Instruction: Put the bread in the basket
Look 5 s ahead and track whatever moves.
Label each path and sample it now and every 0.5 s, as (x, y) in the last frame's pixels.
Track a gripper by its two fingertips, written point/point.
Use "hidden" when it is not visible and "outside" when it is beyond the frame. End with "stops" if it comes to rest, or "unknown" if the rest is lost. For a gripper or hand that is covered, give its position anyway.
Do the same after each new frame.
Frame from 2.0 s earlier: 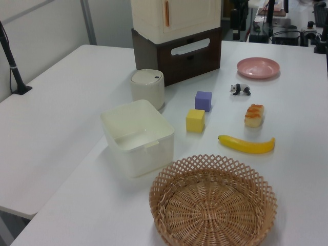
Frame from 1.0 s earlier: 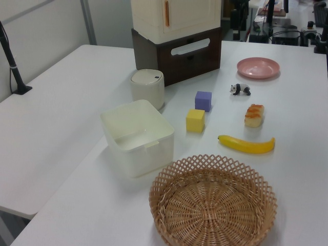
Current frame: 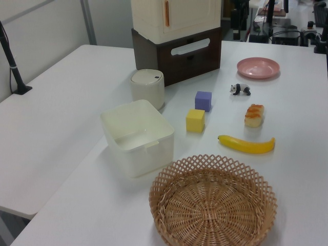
gripper: (244, 31)/(237, 40) (244, 30)/(238, 39) (244, 30)/(238, 39) (244, 31)/(237, 40) (244, 35)/(238, 44) (258, 42)/(258, 51) (257, 53)/(273, 61) (244, 85)/(263, 94) (242, 103)/(263, 110) (243, 110)/(265, 114) (249, 114)/(258, 116)

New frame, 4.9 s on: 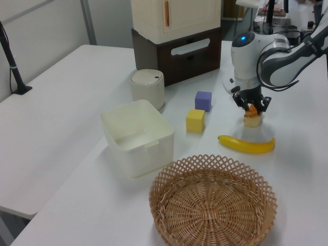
bread roll: (253, 115) (251, 103) (243, 93) (234, 79) (225, 71) (226, 102) (228, 147) (217, 187) (207, 186) (204, 182) (204, 182)
gripper: (248, 114)/(259, 116) (248, 103)/(257, 105) (244, 91)/(249, 95) (236, 76)/(236, 80) (230, 70)/(226, 74) (225, 96)/(222, 102) (235, 148)/(237, 160) (221, 165)/(223, 182) (218, 156)/(219, 178) (210, 96)/(201, 110) (233, 52)/(225, 63)

